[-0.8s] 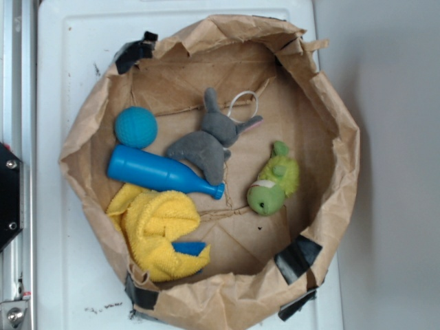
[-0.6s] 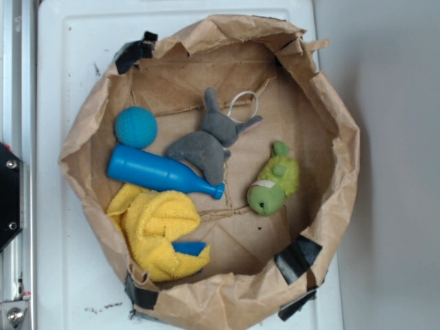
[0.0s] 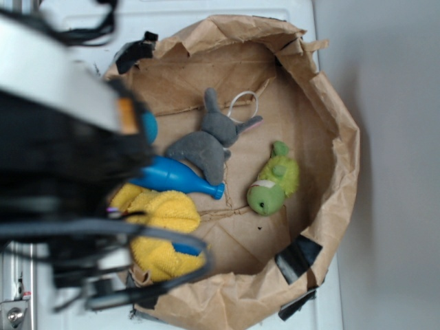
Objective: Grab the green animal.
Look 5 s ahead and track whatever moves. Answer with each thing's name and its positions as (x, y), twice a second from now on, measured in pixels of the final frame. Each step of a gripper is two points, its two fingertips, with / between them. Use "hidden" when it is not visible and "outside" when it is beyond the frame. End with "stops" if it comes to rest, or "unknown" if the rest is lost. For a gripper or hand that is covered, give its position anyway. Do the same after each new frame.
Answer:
black robot gripper: (72, 168)/(110, 210) (197, 150)/(259, 193) (204, 137)/(267, 182) (210, 127)/(273, 172) (213, 127)/(272, 165) (206, 136)/(266, 174) (202, 153)/(265, 188) (193, 152)/(252, 188) (204, 153)/(262, 183) (216, 163)/(273, 187) (232, 168)/(287, 188)

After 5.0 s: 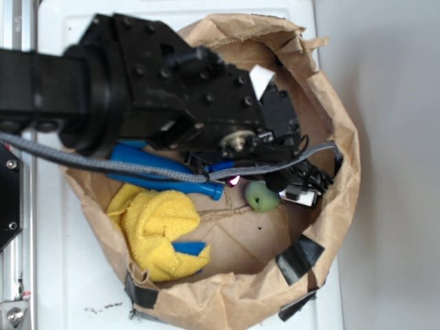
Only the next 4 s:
green plush animal: (274, 179) (275, 180) (278, 180) (281, 181) hidden hidden hidden hidden (265, 129)
black robot gripper: (232, 168)/(287, 188) (232, 169)/(287, 189) (234, 178)/(286, 197) (243, 195)/(288, 213) (268, 198)/(302, 214) (272, 198)/(300, 213) (269, 177)/(296, 192) (275, 163)/(309, 181) (251, 139)/(287, 162)

